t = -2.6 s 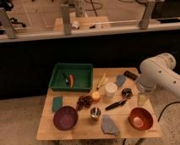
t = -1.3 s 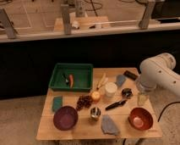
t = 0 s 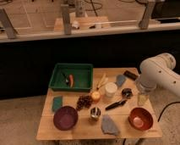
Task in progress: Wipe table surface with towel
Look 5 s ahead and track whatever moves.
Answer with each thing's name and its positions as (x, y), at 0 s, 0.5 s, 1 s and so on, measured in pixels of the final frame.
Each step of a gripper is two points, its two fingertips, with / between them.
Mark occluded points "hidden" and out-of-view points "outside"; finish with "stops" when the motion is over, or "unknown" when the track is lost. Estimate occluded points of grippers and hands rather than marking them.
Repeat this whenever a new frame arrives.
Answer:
robot's right gripper: (139, 106)/(134, 85) (135, 118)/(127, 96) (134, 133)/(123, 107) (126, 134)/(113, 109) (118, 133)/(104, 112) (116, 131)/(104, 112) (117, 131)/(104, 112) (117, 131)/(104, 113) (118, 131)/(104, 114) (117, 132)/(103, 115) (111, 128)/(104, 120)

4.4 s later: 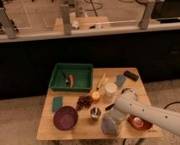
gray towel: (109, 126) (107, 124) (105, 125) (106, 126) (113, 127) (116, 126) (112, 125) (106, 123) (105, 128) (113, 131) (114, 127)
robot's right gripper: (117, 132)/(104, 115) (113, 130)/(104, 119) (106, 125)/(105, 123) (108, 125)/(107, 124) (115, 128)/(115, 127) (118, 126)/(117, 125) (115, 122)/(114, 121) (108, 119)/(107, 118) (107, 127)/(106, 126) (116, 130)/(115, 129) (117, 126)/(116, 125)

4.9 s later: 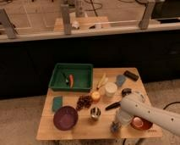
gray towel: (115, 127) (110, 124) (105, 122) (106, 131) (115, 133) (116, 124) (110, 124) (107, 129) (110, 139) (116, 132) (111, 125)
robot's right gripper: (117, 126)/(116, 125) (117, 125)/(116, 124) (107, 121)/(106, 120) (108, 130)/(107, 129) (117, 132)/(116, 131) (118, 124)/(117, 122) (111, 121)/(110, 120) (109, 126)/(108, 125) (112, 139)/(111, 137) (118, 132)/(118, 131) (114, 123)/(114, 121)

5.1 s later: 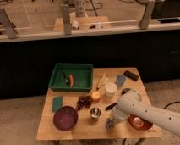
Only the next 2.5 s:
gray towel: (110, 123) (100, 131) (106, 133) (114, 131) (111, 124) (106, 129)
robot's right gripper: (113, 122)/(112, 121) (102, 130)/(101, 129) (109, 134)/(108, 133) (119, 131)/(118, 130) (114, 122)/(113, 121) (107, 127)/(106, 126)

